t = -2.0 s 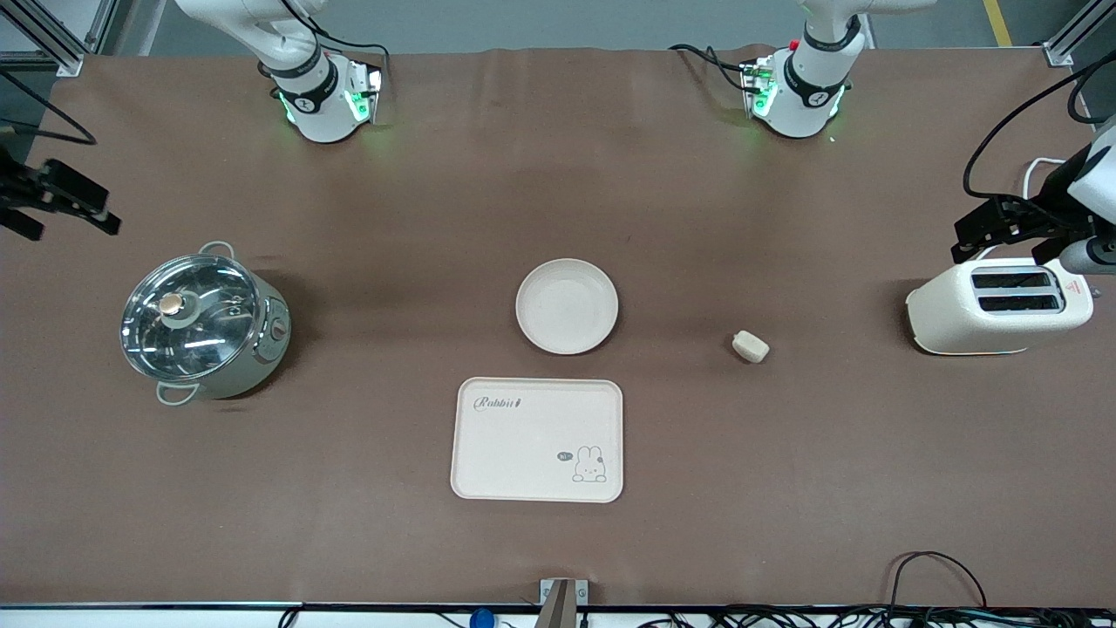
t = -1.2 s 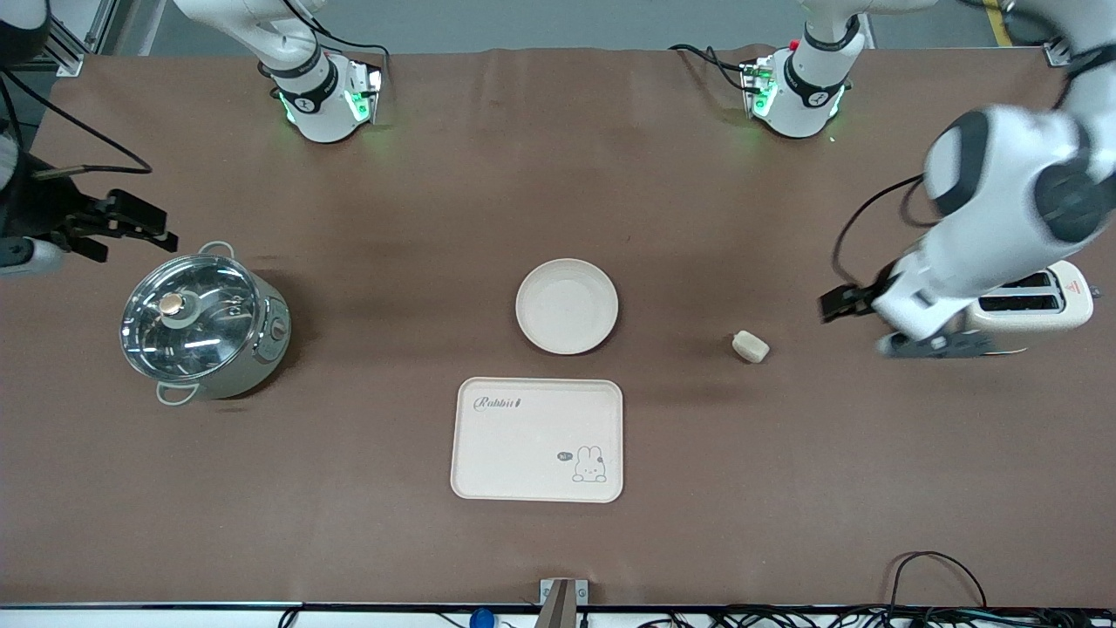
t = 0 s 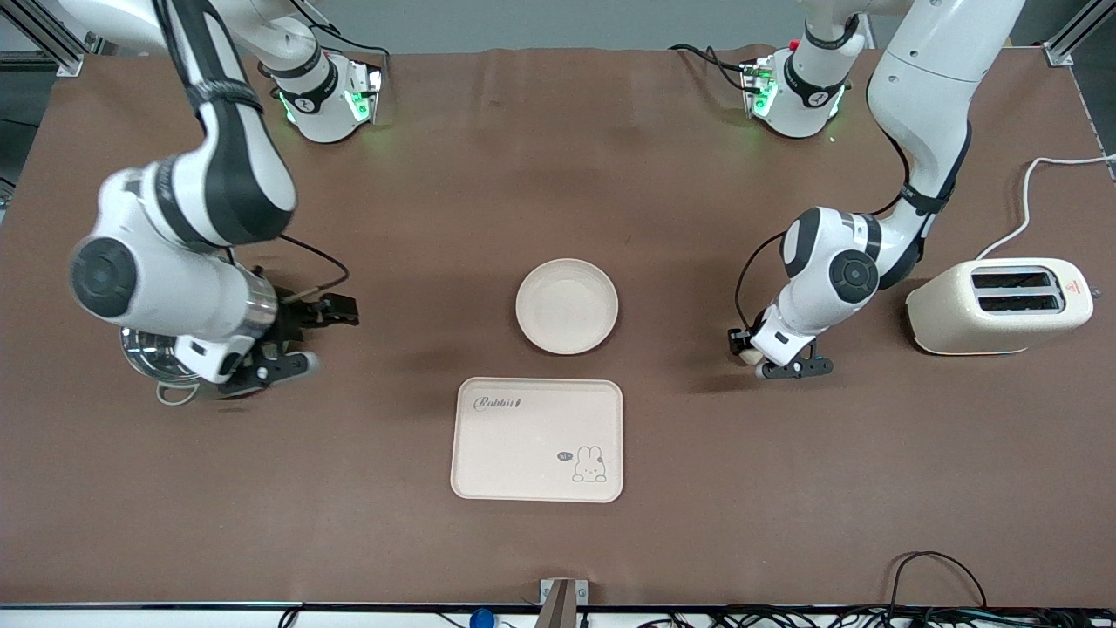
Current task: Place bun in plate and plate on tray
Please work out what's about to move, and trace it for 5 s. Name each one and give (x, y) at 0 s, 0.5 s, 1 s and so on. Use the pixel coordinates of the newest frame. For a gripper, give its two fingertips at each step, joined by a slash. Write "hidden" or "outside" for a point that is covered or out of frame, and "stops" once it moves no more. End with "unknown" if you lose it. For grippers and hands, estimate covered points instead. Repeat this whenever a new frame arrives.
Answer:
small white bun: (750, 345) (692, 330) hidden hidden (551, 328) stops
robot's left gripper: (735, 351)/(754, 350) (686, 331)/(691, 330) (559, 309)/(566, 306) (553, 328)/(588, 314) (603, 334)/(649, 318) (785, 354)/(844, 344) (906, 306)/(975, 305) (958, 241)/(1035, 238) (948, 238)/(1025, 237) (978, 244)/(1056, 247) (980, 251)/(1054, 256)
robot's right gripper: (304, 336)/(355, 320) (329, 344)/(379, 328) (338, 352)/(387, 336) (369, 353)/(415, 339) (423, 337)/(463, 321) (483, 317)/(514, 302) (503, 316)/(530, 304) (513, 315)/(531, 308) (519, 316)/(527, 313) (518, 318)/(522, 316) (517, 319)/(519, 318)

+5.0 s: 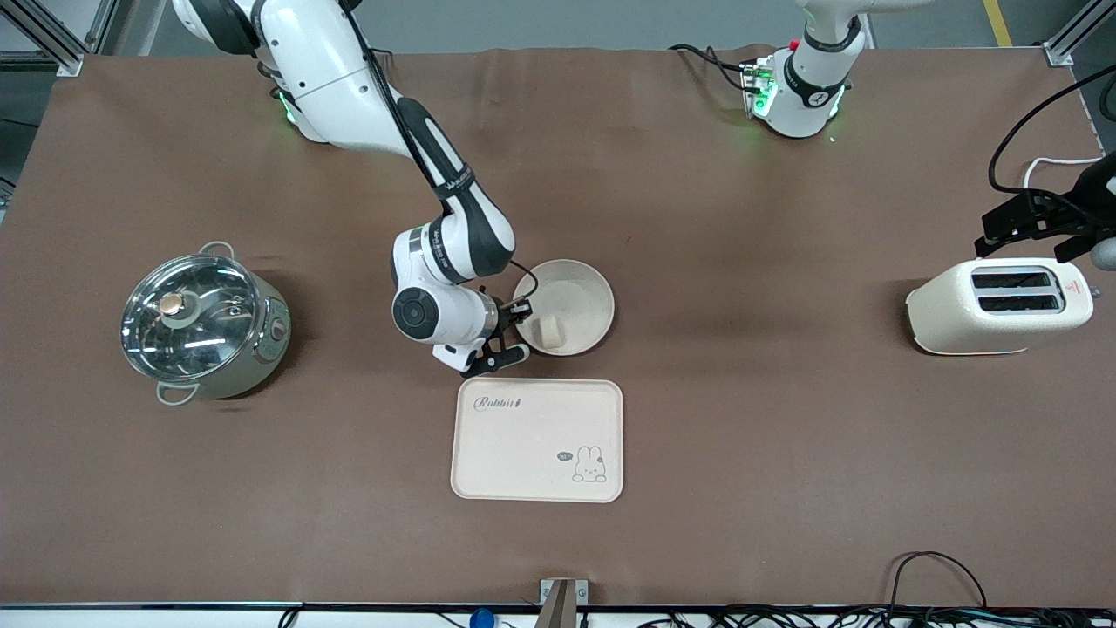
small white bun: (548, 330) (528, 352) (509, 375) (510, 409) (516, 446) (518, 459) stops
round cream plate: (563, 307) (546, 329) (530, 350) (533, 386) (541, 426) (543, 441) stops
robot's left gripper: (981, 251)/(1054, 256) (982, 251)/(1057, 256) (979, 251)/(1054, 256) (978, 250)/(1053, 256) (978, 250)/(1054, 256) (978, 250)/(1053, 256) (978, 251)/(1052, 256) (977, 251)/(1052, 257) (971, 250)/(1045, 256) (955, 247)/(1029, 256) (940, 243)/(1014, 253)
robot's right gripper: (517, 319)/(519, 318) (503, 332)/(505, 331) (478, 353)/(480, 352) (480, 393)/(482, 393) (491, 425)/(493, 425) (496, 434)/(498, 434) (493, 432)/(503, 432) (454, 432)/(492, 427) (363, 398)/(408, 386) (202, 345)/(261, 336) (138, 285)/(201, 276)

